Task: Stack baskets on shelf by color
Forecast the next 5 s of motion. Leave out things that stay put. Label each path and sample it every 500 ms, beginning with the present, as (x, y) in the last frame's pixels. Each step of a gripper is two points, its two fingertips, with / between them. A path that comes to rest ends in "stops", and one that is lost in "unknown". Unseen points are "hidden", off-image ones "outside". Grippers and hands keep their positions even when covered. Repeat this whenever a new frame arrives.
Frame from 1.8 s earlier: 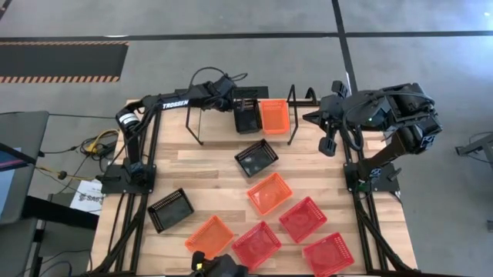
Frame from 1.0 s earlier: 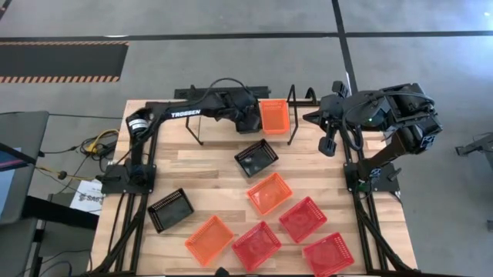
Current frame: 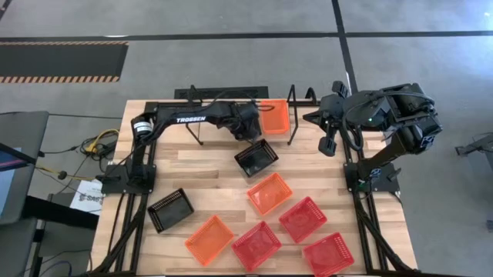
robot's left gripper: (243, 129)/(243, 129) (249, 138)/(249, 138) (240, 146)/(240, 146) (244, 143)/(244, 143) (242, 136)/(242, 136) (244, 142)/(244, 142) (239, 148)/(239, 148) (240, 140)/(240, 140) (240, 141)/(240, 141) (244, 154)/(244, 154) (241, 150)/(245, 154)

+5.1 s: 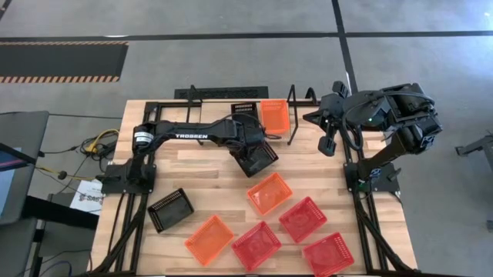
black plastic basket: (257, 158) (257, 158) (257, 158) (260, 157) (264, 156) (257, 134) (248, 114) (247, 113) (247, 117) stops
robot's left gripper: (239, 151)/(244, 156) (240, 151)/(245, 156) (238, 152)/(243, 156) (240, 157)/(244, 161) (247, 160)/(247, 160) (232, 132)/(232, 132) (233, 119)/(233, 119) (236, 123)/(236, 123) (237, 131)/(237, 131) (238, 130)/(238, 130) (239, 124)/(243, 124)
robot's right gripper: (304, 119)/(304, 119) (304, 119)/(304, 119) (304, 130)/(304, 130) (303, 131)/(303, 131) (303, 131)/(303, 131) (303, 126)/(303, 126) (310, 93)/(310, 93) (337, 56)/(337, 56) (332, 54)/(332, 54) stops

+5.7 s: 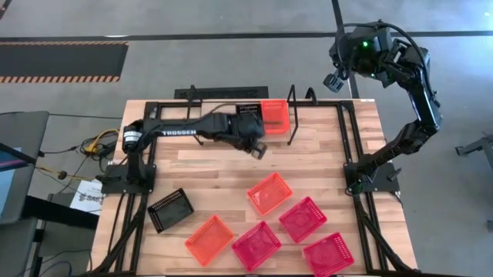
robot's left gripper: (250, 143)/(253, 144) (251, 151)/(251, 151) (245, 143)/(245, 143) (246, 133)/(246, 133) (245, 142)/(245, 142) (254, 118)/(254, 118) (250, 122)/(250, 122) (247, 125)/(247, 125) (242, 129)/(242, 129) (250, 119)/(250, 119) (244, 139)/(244, 139)
robot's right gripper: (329, 56)/(329, 56) (328, 57)/(328, 57) (328, 57)/(328, 57) (329, 59)/(329, 59) (331, 63)/(331, 63) (331, 64)/(331, 64) (331, 64)/(331, 64) (331, 64)/(331, 63) (331, 63)/(331, 63) (332, 65)/(332, 65) (330, 70)/(330, 70)

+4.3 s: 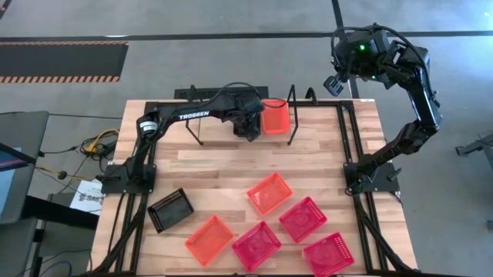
orange plastic basket: (270, 193) (270, 193) (270, 193) (270, 193) (268, 192) (267, 193) (268, 197) (254, 149) (220, 87) (213, 85) (215, 82)
robot's left gripper: (248, 124)/(248, 124) (245, 126)/(245, 126) (248, 151)/(248, 151) (257, 162)/(260, 164) (264, 179)/(268, 182) (257, 182)/(261, 185) (262, 184)/(264, 186) (245, 133)/(245, 133) (204, 75)/(204, 75) (198, 72)/(198, 72) (199, 68)/(199, 68)
robot's right gripper: (331, 63)/(331, 63) (332, 68)/(332, 68) (328, 72)/(328, 72) (325, 74)/(325, 74) (325, 73)/(325, 73) (325, 73)/(325, 73) (325, 73)/(325, 72) (324, 71)/(324, 71) (294, 77)/(294, 77) (247, 94)/(247, 93) (242, 93)/(245, 89)

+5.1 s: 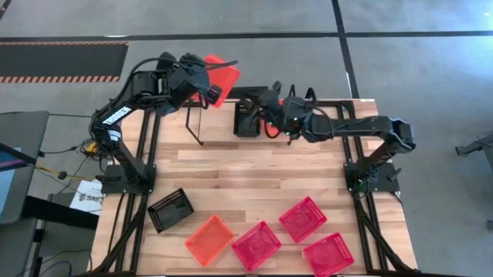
orange plastic basket: (216, 81) (217, 80) (217, 81) (217, 81) (217, 81) (221, 81) (223, 80) (232, 90) (253, 96) (269, 101) (272, 106)
robot's left gripper: (201, 67)/(201, 67) (203, 67)/(203, 67) (203, 67)/(203, 67) (204, 67)/(204, 67) (204, 67)/(204, 67) (207, 71)/(207, 71) (210, 74)/(210, 74) (220, 49)/(224, 52) (202, 90)/(208, 93) (207, 106)/(212, 109) (207, 106)/(212, 109)
robot's right gripper: (237, 94)/(241, 90) (230, 91)/(236, 84) (229, 97)/(234, 89) (236, 93)/(244, 86) (232, 92)/(240, 83) (236, 78)/(244, 71) (238, 74)/(239, 73) (241, 87)/(241, 87) (259, 81)/(260, 81) (273, 91)/(273, 90) (276, 88)/(276, 88)

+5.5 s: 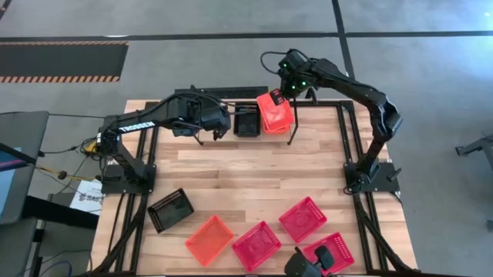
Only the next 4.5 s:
robot's right gripper: (282, 95)/(282, 95) (277, 103)/(278, 103) (276, 103)/(280, 101) (272, 95)/(277, 91) (273, 100)/(274, 99) (271, 100)/(271, 100) (269, 102)/(270, 102) (273, 131)/(273, 130) (276, 142)/(276, 142) (265, 137)/(265, 136)

